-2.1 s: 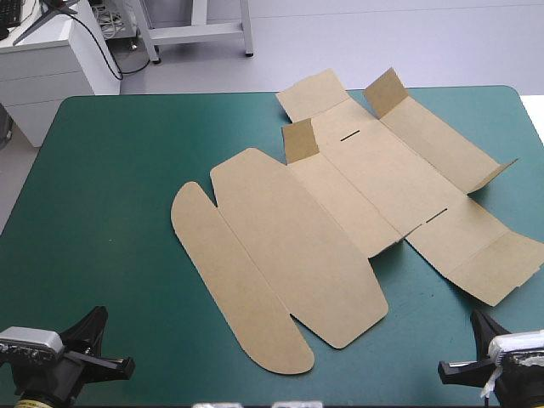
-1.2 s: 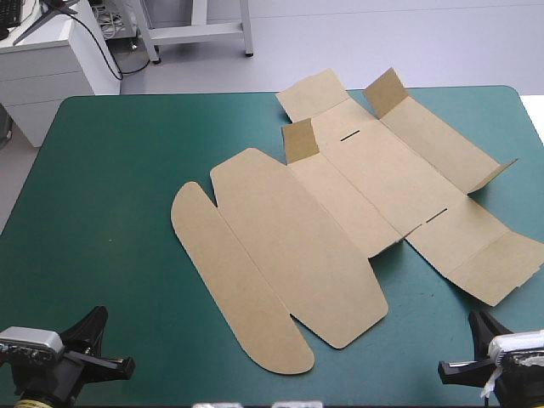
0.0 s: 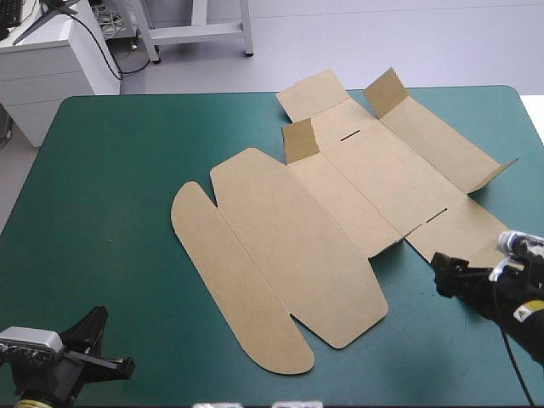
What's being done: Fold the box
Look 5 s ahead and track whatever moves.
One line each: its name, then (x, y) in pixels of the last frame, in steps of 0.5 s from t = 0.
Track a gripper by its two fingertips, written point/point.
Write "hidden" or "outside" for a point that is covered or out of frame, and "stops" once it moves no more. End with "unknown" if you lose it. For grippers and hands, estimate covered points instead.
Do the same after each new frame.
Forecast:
brown cardboard box: (351, 222) (351, 222) (351, 222) (333, 226) (307, 240) (280, 256) (257, 270) (256, 270) (257, 265) (260, 257) (260, 253)
right gripper: (435, 260)/(475, 261) (397, 222)/(421, 224) (372, 256)/(389, 228) (386, 241)/(391, 234) (367, 233)/(371, 230) (341, 226)/(345, 224) (319, 219)/(324, 218) (314, 212)/(318, 211) (310, 203)/(313, 201) (301, 191)/(304, 188) (289, 185)/(292, 181)

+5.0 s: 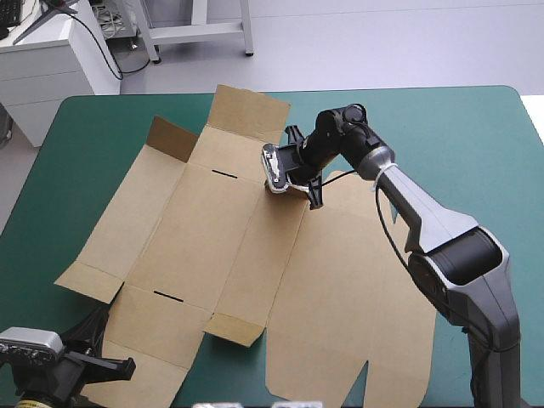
left gripper: (99, 307)/(106, 308) (99, 307)/(106, 308) (99, 307)/(105, 308) (99, 306)/(107, 308) (92, 305)/(115, 308) (79, 302)/(128, 307) (68, 267)/(118, 273) (79, 211)/(114, 217) (93, 213)/(115, 224) (103, 226)/(123, 233) (117, 236)/(137, 240)
right gripper: (289, 184)/(292, 181) (286, 179)/(288, 175) (280, 179)/(290, 165) (291, 166)/(314, 156) (318, 178)/(347, 170) (352, 211)/(388, 204) (384, 248)/(430, 240) (409, 278)/(461, 269) (424, 293)/(477, 282) (433, 298)/(486, 286) (439, 297)/(479, 287)

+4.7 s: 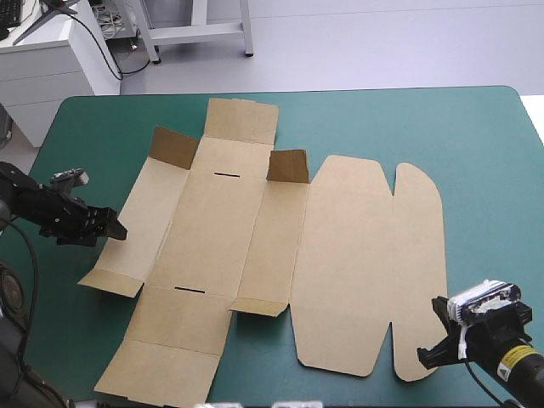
brown cardboard box: (266, 252) (270, 254) (273, 256) (273, 257) (267, 250) (258, 243) (266, 247) (282, 253) (299, 262) (315, 264) (329, 264)
left gripper: (105, 231)/(127, 235) (122, 239)/(142, 242) (139, 246)/(158, 249) (141, 256)/(152, 259) (134, 239)/(139, 242) (137, 199)/(142, 202) (163, 182)/(167, 186) (197, 164)/(200, 169) (230, 156)/(231, 161) (249, 153)/(250, 159) (263, 153)/(263, 159)
right gripper: (434, 298)/(488, 286) (442, 296)/(475, 288) (450, 294)/(462, 291) (451, 294)/(459, 292) (451, 298)/(458, 295) (451, 304)/(458, 302) (450, 305)/(457, 303) (450, 304)/(457, 302) (450, 301)/(457, 299) (452, 297)/(459, 296) (457, 295)/(464, 293)

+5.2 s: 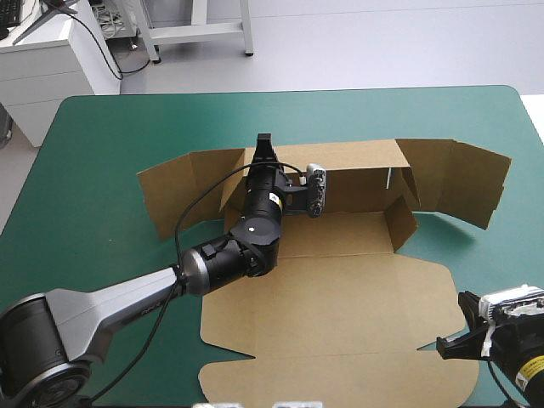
brown cardboard box: (330, 266) (332, 269) (332, 270) (332, 270) (332, 270) (332, 270) (332, 270) (327, 273) (324, 273) (321, 274) (319, 275)
right gripper: (460, 293)/(467, 292) (464, 289)/(474, 287) (453, 246)/(495, 241) (423, 162)/(470, 156) (459, 149)/(467, 125) (445, 123)/(458, 99) (440, 150)/(451, 127) (449, 171)/(460, 149) (430, 191)/(440, 175) (411, 211)/(420, 200) (391, 225)/(399, 219)

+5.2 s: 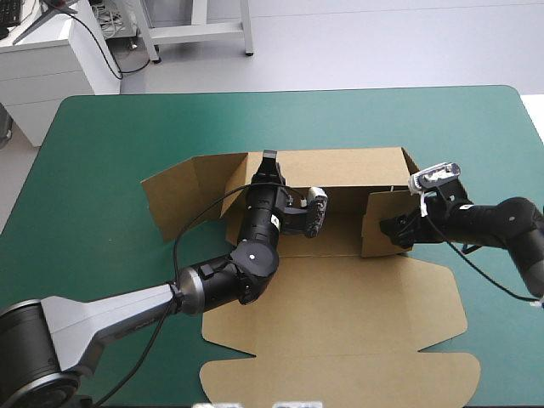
brown cardboard box: (319, 275) (314, 275) (307, 275) (308, 268) (316, 255) (316, 254) (316, 254) (314, 254) (311, 254) (311, 255) (318, 270)
left gripper: (270, 165)/(270, 171) (268, 165)/(268, 171) (267, 165)/(266, 175) (284, 172)/(279, 201) (292, 188)/(286, 229) (258, 206)/(258, 241) (188, 124)/(206, 143) (139, 134)/(156, 154) (92, 147)/(106, 168) (67, 155)/(80, 178) (68, 157)/(80, 180)
right gripper: (381, 227)/(388, 221) (376, 213)/(410, 208) (390, 206)/(404, 203) (389, 196)/(399, 194) (389, 176)/(397, 173) (388, 175)/(396, 173) (388, 175)/(396, 173) (387, 173)/(395, 170) (386, 170)/(393, 168) (390, 167)/(396, 165) (387, 180)/(393, 178)

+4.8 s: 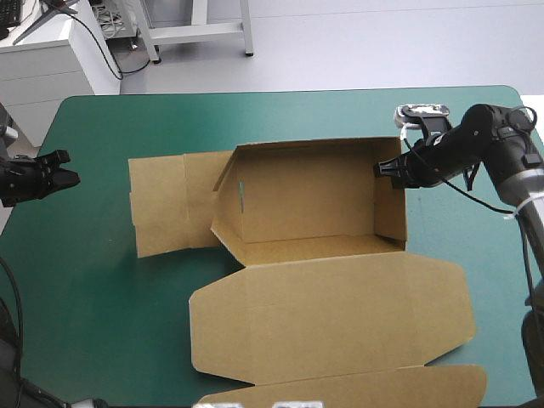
brown cardboard box: (316, 266) (320, 278) (317, 281) (316, 282) (316, 282) (316, 282) (316, 282) (319, 280) (315, 248) (309, 232) (298, 217)
left gripper: (68, 156)/(80, 179) (68, 157)/(81, 180) (68, 157)/(81, 180) (69, 158)/(82, 181) (69, 158)/(82, 181) (69, 157)/(83, 180) (68, 154)/(83, 177) (69, 152)/(85, 175) (70, 153)/(86, 177) (78, 161)/(92, 171) (86, 159)/(94, 164)
right gripper: (392, 179)/(398, 178) (379, 181)/(385, 179) (358, 182)/(387, 177) (360, 163)/(395, 156) (365, 172)/(401, 163) (363, 194)/(398, 184) (357, 208)/(394, 201) (370, 204)/(381, 202) (389, 165)/(395, 163) (397, 153)/(403, 150) (395, 147)/(401, 145)

